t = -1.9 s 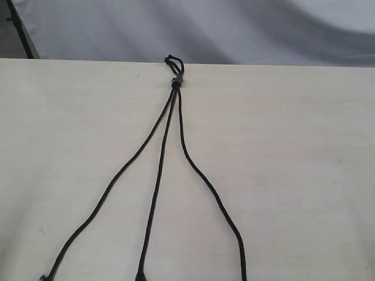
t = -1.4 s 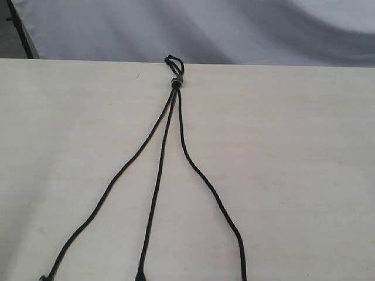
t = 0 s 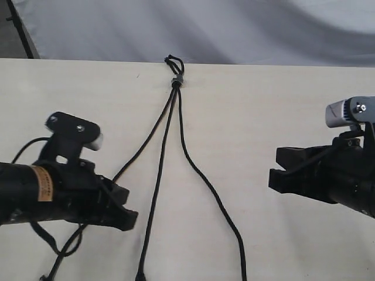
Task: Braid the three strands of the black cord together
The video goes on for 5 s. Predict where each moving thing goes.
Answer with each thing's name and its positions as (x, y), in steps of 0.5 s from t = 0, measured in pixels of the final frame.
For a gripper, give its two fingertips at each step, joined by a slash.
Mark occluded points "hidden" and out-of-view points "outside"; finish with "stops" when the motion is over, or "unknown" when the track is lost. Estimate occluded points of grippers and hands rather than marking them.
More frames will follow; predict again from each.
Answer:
black three-strand cord: (159, 176) (159, 176) (159, 176) (158, 176) (158, 176) (154, 174) (149, 171) (160, 170) (166, 169) (162, 170) (160, 170)
robot's left gripper: (117, 192)/(128, 198) (154, 219)/(174, 235) (159, 224)/(175, 237) (159, 215)/(179, 230) (146, 205)/(165, 217) (153, 199)/(154, 199) (112, 189)/(113, 189) (155, 204)/(156, 205) (99, 164)/(100, 164) (78, 178)/(79, 179) (63, 182)/(87, 189)
robot's right gripper: (282, 155)/(282, 155) (281, 154)/(282, 154) (281, 154)/(282, 154) (281, 154)/(281, 153) (281, 153)/(281, 153) (281, 153)/(281, 153) (281, 153)/(281, 153) (281, 153)/(281, 153) (281, 153)/(281, 153) (281, 153)/(281, 153) (258, 164)/(261, 164)

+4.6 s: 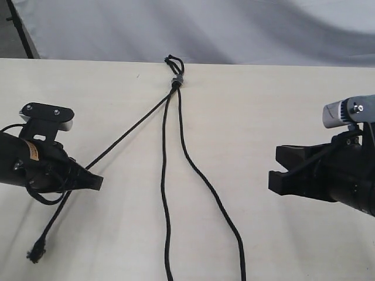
black three-strand cord: (161, 170) (159, 170) (159, 170) (159, 170) (159, 170) (161, 168) (163, 165) (155, 169) (156, 165) (163, 155) (167, 159)
robot's left gripper: (77, 178)/(79, 179) (62, 182)/(87, 189) stops
robot's right gripper: (281, 153)/(281, 153) (230, 179)/(242, 176) (145, 234)/(169, 219) (156, 232)/(163, 226) (146, 229)/(165, 214) (164, 232)/(166, 231) (232, 165)/(233, 164) (213, 202)/(214, 201) (191, 134)/(192, 133) (273, 133)/(274, 133) (278, 163)/(288, 161)

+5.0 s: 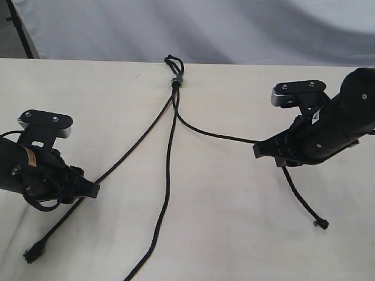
black three-strand cord: (167, 159) (168, 163) (168, 163) (168, 163) (163, 164) (149, 156) (146, 158) (162, 159) (167, 160) (165, 161) (164, 162)
robot's left gripper: (62, 182)/(87, 190) (68, 187)/(93, 194) (155, 200)/(177, 218) (155, 213)/(175, 232) (165, 222)/(167, 224) (115, 167)/(116, 168) (90, 183)/(90, 183) (147, 208)/(148, 209) (76, 162)/(77, 162) (81, 171)/(82, 171) (81, 177)/(82, 177)
robot's right gripper: (278, 163)/(288, 161) (262, 127)/(299, 121) (263, 110)/(301, 102) (263, 110)/(301, 102) (263, 109)/(301, 102) (263, 109)/(301, 102) (262, 107)/(300, 100) (262, 105)/(299, 98) (261, 105)/(299, 98) (227, 128)/(264, 120) (143, 225)/(176, 198)

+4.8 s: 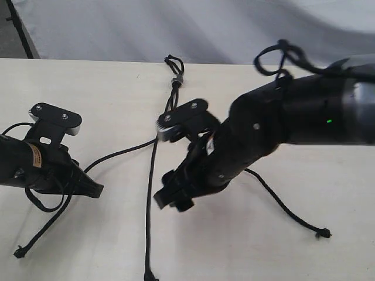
black three-strand cord: (164, 162) (165, 162) (170, 157) (178, 152) (177, 154) (165, 159) (158, 161) (156, 158) (154, 155) (156, 155) (152, 159)
robot's left gripper: (81, 177)/(82, 177) (81, 177)/(82, 178) (81, 177)/(82, 178) (80, 178)/(81, 179) (80, 178)/(81, 179) (67, 173)/(95, 184) (66, 173)/(95, 184) (80, 167)/(108, 178) (95, 182)/(96, 182) (90, 176)/(91, 177) (76, 179)/(95, 188)
robot's right gripper: (172, 197)/(206, 176) (130, 242)/(162, 212) (160, 221)/(161, 220) (225, 140)/(226, 139) (244, 163)/(245, 162) (186, 204)/(187, 203) (183, 159)/(184, 158) (183, 159)/(184, 158) (194, 150)/(195, 149) (235, 142)/(236, 141) (235, 167)/(238, 166)

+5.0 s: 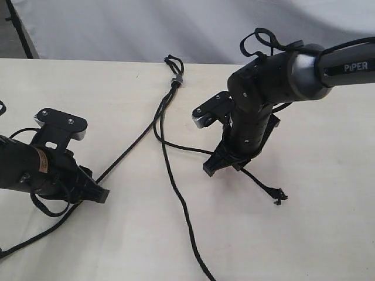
black three-strand cord: (152, 159) (154, 159) (152, 159) (151, 160) (149, 160) (140, 162) (132, 164) (151, 168) (146, 170) stops
robot's left gripper: (76, 179)/(95, 188) (86, 182)/(113, 195) (154, 174)/(182, 191) (169, 190)/(196, 203) (167, 202)/(184, 212) (141, 187)/(142, 189) (98, 181)/(99, 182) (141, 205)/(142, 206) (95, 187)/(97, 188) (90, 182)/(108, 192) (67, 143)/(96, 154)
robot's right gripper: (235, 167)/(238, 166) (227, 143)/(255, 122) (244, 104)/(279, 80) (254, 89)/(292, 66) (253, 88)/(290, 64) (250, 86)/(288, 63) (249, 86)/(287, 63) (239, 85)/(276, 62) (240, 85)/(277, 62) (240, 86)/(277, 64) (229, 87)/(268, 71)

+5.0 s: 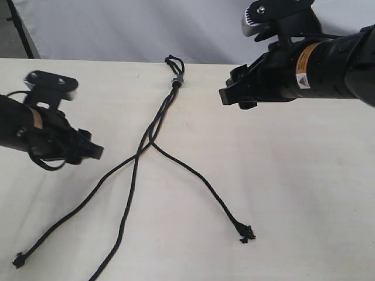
black three-strand cord: (143, 170) (143, 170) (143, 170) (143, 170) (147, 170) (153, 168) (159, 169) (164, 174) (160, 174) stops
robot's left gripper: (67, 143)/(96, 154) (34, 135)/(65, 141) (35, 131)/(66, 137) (35, 131)/(66, 137) (35, 131)/(66, 137) (35, 131)/(66, 137) (35, 131)/(66, 137) (35, 131)/(66, 137) (35, 131)/(66, 137) (35, 131)/(66, 137) (82, 166)/(109, 182)
robot's right gripper: (229, 87)/(268, 71) (144, 169)/(177, 144) (117, 211)/(132, 202) (114, 214)/(128, 207) (124, 222)/(137, 215) (135, 221)/(137, 221) (190, 167)/(190, 166) (168, 231)/(169, 229) (185, 197)/(185, 196) (179, 205)/(195, 180) (184, 100)/(218, 73)

